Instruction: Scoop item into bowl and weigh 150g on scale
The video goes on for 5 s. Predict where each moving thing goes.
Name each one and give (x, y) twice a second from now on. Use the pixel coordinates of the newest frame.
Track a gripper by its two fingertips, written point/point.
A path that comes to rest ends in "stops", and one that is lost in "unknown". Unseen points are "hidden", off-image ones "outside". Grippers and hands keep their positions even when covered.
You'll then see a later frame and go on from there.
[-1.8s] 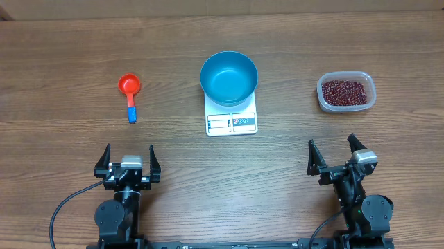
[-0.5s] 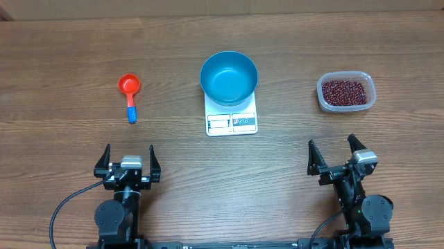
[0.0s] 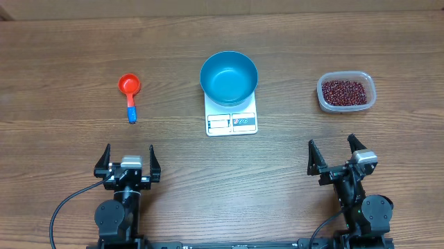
robot's left gripper: (111, 145)/(150, 147) (111, 145)/(150, 147) (111, 145)/(150, 147) (111, 145)/(150, 146) (111, 145)/(150, 146) (113, 146)/(151, 145) (122, 148)/(158, 149) (122, 132)/(158, 132) (119, 76)/(155, 77) (88, 69)/(121, 60) (98, 72)/(124, 67)

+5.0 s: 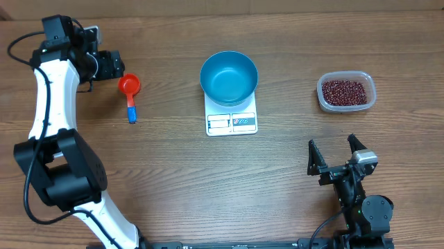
red scoop with blue handle tip: (130, 95) (131, 94) (133, 93) (134, 88) (144, 80) (162, 75) (176, 75) (208, 77) (239, 80) (257, 84) (268, 86)
robot's left gripper: (98, 72)/(124, 67) (114, 80)/(131, 79) (119, 84)/(130, 83) (126, 85)/(126, 85) (109, 60)/(109, 60) (141, 75)/(141, 75) (149, 76)/(149, 76) (187, 75)/(188, 75) (216, 82)/(217, 82) (232, 82)/(232, 82) (246, 87)/(246, 87)
robot's right gripper: (312, 142)/(348, 136) (312, 142)/(348, 136) (312, 142)/(348, 136) (312, 141)/(348, 136) (312, 142)/(348, 136) (313, 141)/(349, 136) (301, 147)/(332, 137) (296, 131)/(322, 121) (286, 100)/(302, 101) (276, 95)/(285, 98) (273, 91)/(279, 96)

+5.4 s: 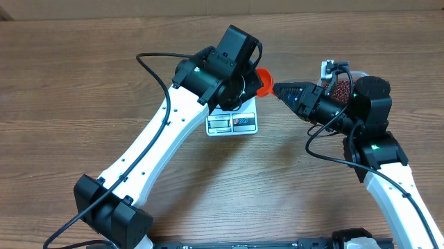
red scoop with blue handle tip: (275, 86) (277, 86) (292, 90) (341, 97) (346, 102) (345, 105) stops
robot's left gripper: (251, 89)/(251, 89) (251, 89)/(256, 86) (226, 86)/(254, 72) (230, 95)/(251, 97) (240, 124)/(240, 124) (240, 116)/(240, 116) (235, 118)/(235, 118) stops
robot's right gripper: (275, 88)/(279, 91) (278, 89)/(278, 89) (294, 93)/(294, 93) (347, 100)/(347, 100) (347, 104)/(347, 104) (346, 106)/(346, 106) stops

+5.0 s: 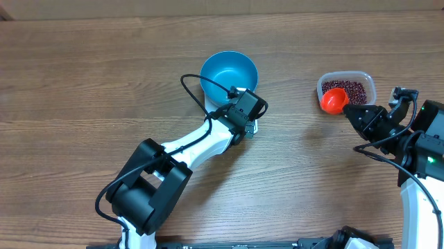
red scoop with blue handle tip: (345, 107) (344, 108) (344, 109) (346, 113) (348, 118) (351, 130) (381, 110) (382, 102) (384, 89) (388, 75) (387, 72)
robot's left gripper: (237, 120)/(237, 120) (249, 118)/(249, 118) (215, 94)/(215, 94) (191, 110)/(191, 110) (179, 111)/(210, 129) stops
robot's right gripper: (345, 108)/(345, 108) (345, 109)/(345, 109) (344, 110)/(344, 110) (348, 110)/(348, 110) (347, 118)/(347, 118) (348, 128)/(348, 128) (382, 107)/(382, 107) (375, 105)/(375, 105) (389, 73)/(389, 73) stops

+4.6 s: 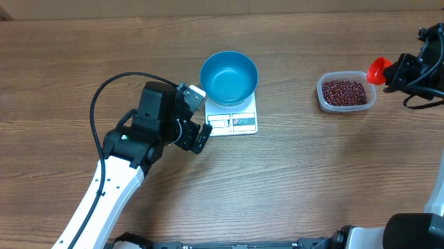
red scoop with blue handle tip: (388, 72) (387, 72) (386, 72) (385, 72) (385, 72) (385, 72) (385, 72) (382, 73) (376, 76) (370, 79) (367, 80)
robot's right gripper: (386, 73)/(386, 73) (385, 73)/(385, 73) (383, 74)/(383, 74) (383, 74)/(383, 74) (383, 73)/(383, 73) (383, 73)/(383, 73) (383, 74)/(383, 74) (382, 74)/(382, 74) (367, 79)/(367, 79) stops

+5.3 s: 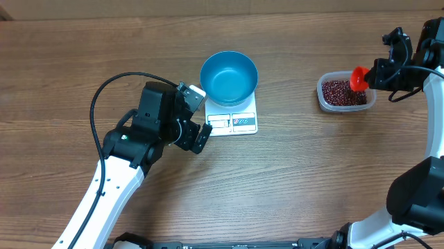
red scoop with blue handle tip: (367, 78) (366, 80) (365, 83) (365, 84) (362, 86) (351, 89) (349, 90) (357, 92) (362, 88) stops
robot's right gripper: (367, 79)/(367, 79) (366, 80)/(366, 80) (362, 84)/(362, 84) (366, 84)/(366, 84) (359, 89)/(359, 89) (344, 92)/(344, 92) (343, 95)/(343, 95) (360, 92)/(360, 92) (366, 89)/(366, 89) stops

